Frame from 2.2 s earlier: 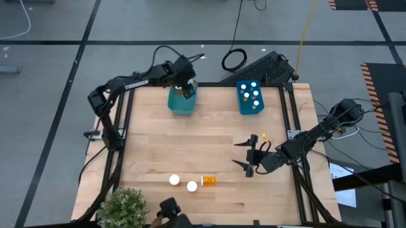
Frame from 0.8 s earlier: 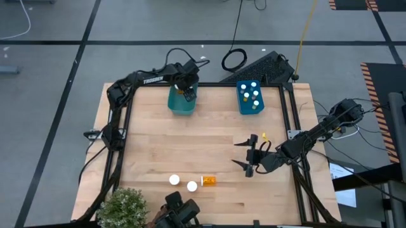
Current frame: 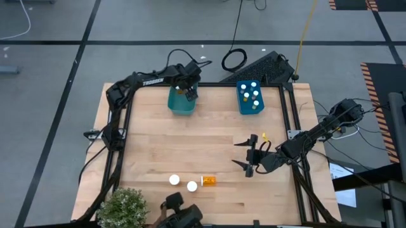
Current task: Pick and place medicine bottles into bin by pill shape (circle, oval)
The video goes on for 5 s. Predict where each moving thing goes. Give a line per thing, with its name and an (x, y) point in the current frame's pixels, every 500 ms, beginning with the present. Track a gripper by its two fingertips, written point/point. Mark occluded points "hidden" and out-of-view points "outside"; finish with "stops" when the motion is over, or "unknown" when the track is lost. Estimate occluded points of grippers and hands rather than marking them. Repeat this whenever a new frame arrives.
amber pill bottle with white cap: (208, 181) (208, 181) (208, 181) (208, 181) (208, 181) (210, 175) (213, 165) (217, 157) (223, 149) (226, 144) (226, 144)
robot's left gripper: (187, 82)/(192, 92) (193, 89)/(198, 99) (202, 123)/(204, 135) (193, 119)/(197, 130) (191, 118)/(195, 130) (193, 118)/(197, 130) (195, 121)/(198, 134) (200, 126)/(202, 140) (205, 130)/(206, 150) (211, 131)/(212, 151) (218, 134)/(218, 154)
robot's right gripper: (232, 159)/(234, 145) (232, 172)/(231, 158) (219, 185)/(217, 168) (213, 191)/(211, 175) (211, 185)/(210, 174) (211, 183)/(210, 176) (213, 177)/(212, 169) (225, 156)/(225, 147) (228, 153)/(228, 144) (227, 149)/(228, 141) (227, 149)/(228, 141)

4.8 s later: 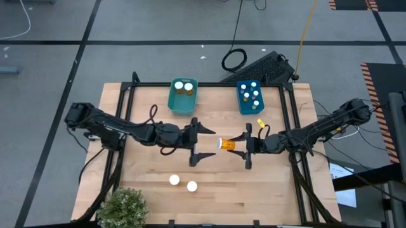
amber pill bottle with white cap: (226, 144) (226, 144) (226, 144) (226, 144) (223, 143) (210, 126) (195, 99) (188, 91) hidden hidden hidden
robot's left gripper: (216, 133)/(216, 154) (223, 136)/(223, 154) (225, 137)/(225, 150) (223, 138)/(224, 148) (222, 139)/(223, 148) (208, 125)/(209, 134) (188, 88)/(192, 97) (185, 86)/(188, 93) (186, 84)/(191, 90) (183, 85)/(190, 90) (180, 88)/(187, 93)

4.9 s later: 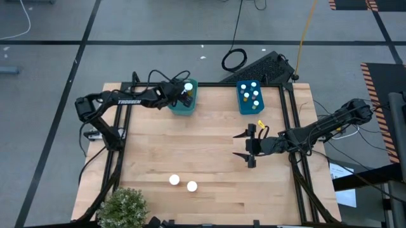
robot's left gripper: (180, 88)/(187, 93) (179, 88)/(186, 92) (177, 89)/(184, 92) (178, 91)/(185, 95) (177, 89)/(186, 94) (181, 87)/(189, 93) (191, 107)/(197, 117) (193, 121)/(197, 132) (194, 130)/(197, 142) (196, 129)/(199, 142) (196, 139)/(197, 152)
robot's right gripper: (233, 152)/(233, 137) (233, 152)/(233, 137) (233, 152)/(233, 137) (232, 152)/(233, 137) (232, 152)/(233, 137) (231, 152)/(232, 138) (216, 177)/(215, 163) (201, 195)/(199, 182) (195, 194)/(194, 182) (193, 191)/(192, 181) (196, 189)/(195, 181)

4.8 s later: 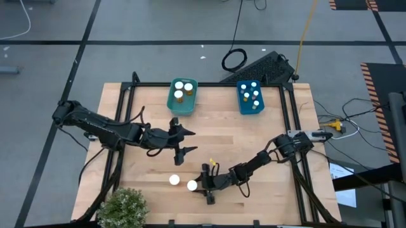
amber pill bottle with white cap: (192, 186) (202, 172) (211, 158) (215, 153) (215, 153) (215, 152) (215, 152) (215, 152) (215, 152) (213, 149) (210, 144)
robot's left gripper: (196, 134)/(198, 147) (194, 142)/(194, 156) (200, 141)/(201, 160) (209, 144)/(210, 163) (215, 145)/(218, 162) (216, 145)/(219, 156) stops
robot's right gripper: (193, 190)/(192, 183) (206, 179)/(205, 171) (218, 160)/(220, 152) (219, 157)/(221, 149) (219, 157)/(220, 149) (219, 157)/(221, 149) (219, 157)/(220, 149) (219, 157)/(220, 149) (219, 157)/(220, 149) (218, 158)/(220, 149) (223, 162)/(226, 148)

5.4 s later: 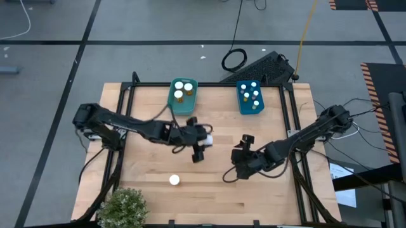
amber pill bottle with white cap: (207, 141) (198, 115) (191, 95) hidden hidden hidden hidden (185, 98) stops
robot's left gripper: (210, 135)/(212, 145) (197, 105)/(201, 113) (190, 89)/(196, 95) (189, 89)/(195, 94) (189, 91)/(195, 97) (188, 90)/(195, 96) (190, 94)/(197, 100) (191, 140)/(193, 149) (181, 169)/(183, 186) (176, 173)/(178, 189) (174, 174)/(179, 189)
robot's right gripper: (232, 161)/(235, 147) (235, 162)/(236, 148) (235, 152)/(236, 138) (234, 144)/(236, 131) (234, 145)/(235, 131) (234, 145)/(235, 131) (233, 145)/(235, 131) (232, 149)/(233, 135) (231, 156)/(232, 142) stops

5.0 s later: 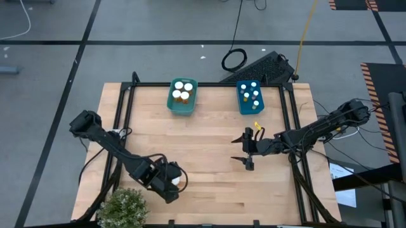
robot's left gripper: (174, 174)/(179, 189) (172, 173)/(179, 184) (172, 176)/(179, 186) (173, 174)/(180, 185) (173, 173)/(180, 186) (173, 174)/(179, 186) (171, 175)/(176, 182) (172, 174)/(176, 181) (176, 167)/(179, 175) (185, 154)/(187, 163) (186, 128)/(188, 137)

